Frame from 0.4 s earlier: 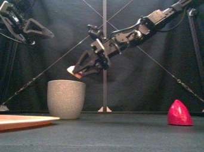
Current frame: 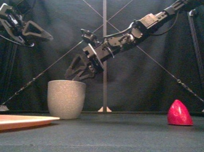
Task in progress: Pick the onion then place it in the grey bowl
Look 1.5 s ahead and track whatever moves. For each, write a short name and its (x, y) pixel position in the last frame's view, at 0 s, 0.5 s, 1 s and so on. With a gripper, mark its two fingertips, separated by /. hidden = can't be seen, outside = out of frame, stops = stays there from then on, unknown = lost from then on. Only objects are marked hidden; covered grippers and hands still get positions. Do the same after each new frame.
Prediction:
robot's right gripper: (64, 71)/(72, 78) (88, 55)/(92, 63) (121, 33)/(120, 45) (141, 22)/(137, 34)

